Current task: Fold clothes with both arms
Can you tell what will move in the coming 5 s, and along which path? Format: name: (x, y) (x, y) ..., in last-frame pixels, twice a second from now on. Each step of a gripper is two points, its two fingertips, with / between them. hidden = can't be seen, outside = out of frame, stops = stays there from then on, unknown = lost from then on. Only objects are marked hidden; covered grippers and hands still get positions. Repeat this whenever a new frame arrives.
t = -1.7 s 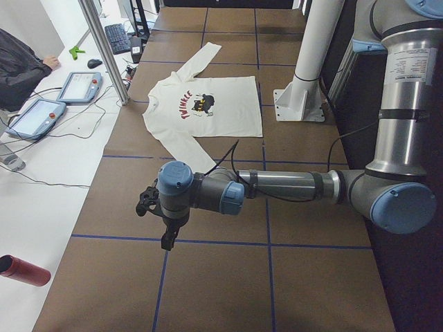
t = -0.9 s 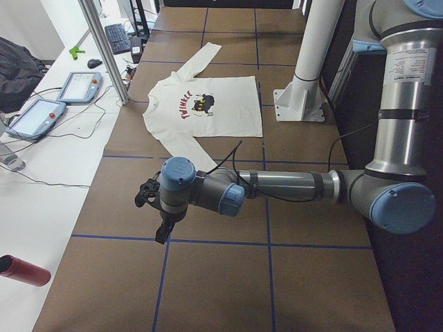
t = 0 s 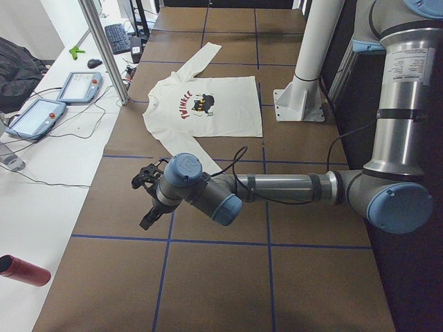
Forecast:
robot's right gripper: (211, 11)/(208, 7) (213, 29)/(213, 25) (210, 40)/(210, 37) (208, 42)/(208, 39) (206, 43)/(206, 41) (206, 43)/(206, 41) (207, 43)/(207, 41) (208, 43)/(208, 41) (207, 42)/(207, 42) (206, 42)/(206, 42) (201, 34)/(201, 34)

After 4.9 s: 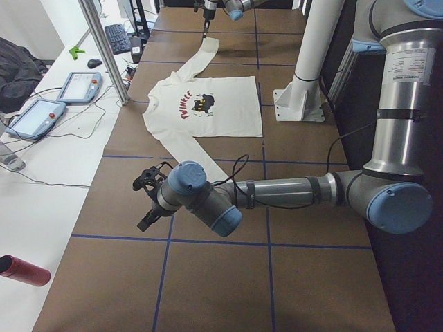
robot's left gripper: (145, 226)/(164, 207) (145, 227)/(164, 208) (145, 228)/(164, 209) (146, 229)/(164, 211) (146, 230)/(164, 212) (143, 226)/(163, 208) (136, 209)/(157, 193) (164, 186)/(182, 173) (201, 184)/(216, 171) (216, 186)/(230, 175) (223, 191)/(237, 181)
robot's right gripper: (203, 37)/(203, 37) (191, 27)/(191, 27) (179, 36)/(179, 36) (177, 82)/(177, 82) (180, 104)/(180, 104) (176, 104)/(178, 100) (164, 83)/(170, 74) (163, 59)/(166, 51) (173, 42)/(172, 34) (183, 33)/(181, 27) (185, 33)/(183, 26)

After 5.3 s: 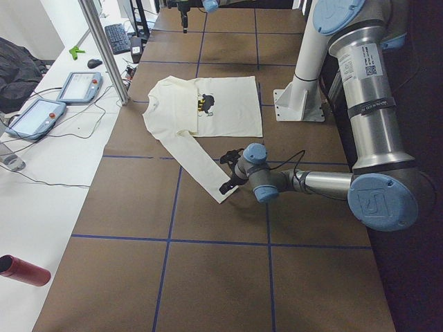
cream long-sleeve shirt with cat print: (199, 118) (199, 118) (199, 118) (199, 118) (199, 118) (199, 115) (199, 112) (200, 108) stops
robot's left gripper: (224, 193)/(238, 183) (226, 193)/(241, 184) (228, 192)/(239, 185) (230, 188)/(232, 188) (219, 182)/(219, 182) (182, 148)/(182, 147) (164, 106)/(164, 106) (166, 71)/(166, 71) (180, 67)/(181, 67) (183, 69)/(185, 67) (184, 69)/(192, 60)
robot's right gripper: (185, 33)/(183, 26) (185, 33)/(184, 26) (185, 33)/(184, 26) (185, 32)/(183, 26) (186, 32)/(184, 25) (190, 24)/(187, 18) (196, 17)/(192, 10) stops

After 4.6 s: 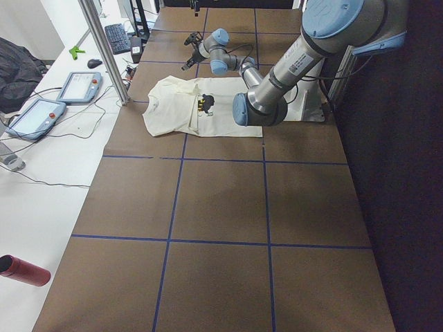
robot's left gripper: (183, 68)/(185, 66) (184, 69)/(192, 60) (186, 74)/(193, 64) (192, 86)/(200, 75) (197, 98)/(206, 86) (191, 106)/(201, 94) (179, 118)/(190, 106) (176, 122)/(187, 110) stops
robot's right gripper: (196, 16)/(192, 9) (196, 16)/(192, 9) (195, 19)/(194, 13) (201, 28)/(201, 22) (211, 37)/(213, 31) (208, 52)/(210, 46) (194, 66)/(197, 58) (190, 84)/(191, 75) (192, 94)/(192, 86) (194, 93)/(192, 87) (196, 93)/(194, 88)

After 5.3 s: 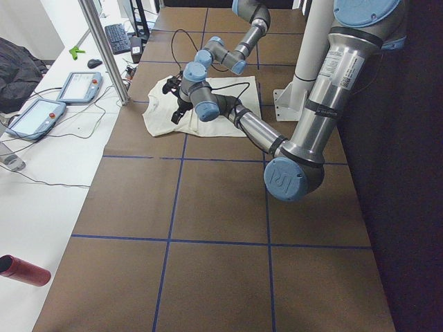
robot's left gripper: (176, 123)/(187, 110) (177, 123)/(188, 110) (177, 123)/(188, 110) (177, 123)/(188, 110) (177, 123)/(188, 110) (177, 123)/(188, 110) (178, 122)/(189, 109) (178, 120)/(189, 108) (178, 121)/(189, 108) (178, 120)/(189, 107) (187, 117)/(196, 103)
robot's right gripper: (196, 93)/(194, 88) (194, 91)/(194, 89) (194, 91)/(193, 89) (195, 94)/(193, 88) (194, 92)/(193, 90) (191, 89)/(191, 89) (190, 79)/(190, 79) (191, 73)/(191, 73) (193, 72)/(192, 72) (190, 73)/(190, 65) (195, 69)/(197, 60)

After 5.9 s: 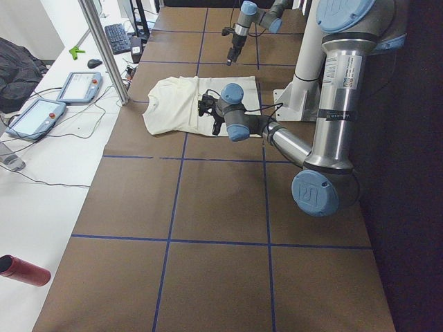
robot's left gripper: (220, 134)/(223, 121) (243, 135)/(243, 124) (255, 135)/(254, 126) (258, 136)/(258, 128) (259, 136)/(259, 129) (259, 136)/(258, 130) (260, 136)/(259, 130) stops

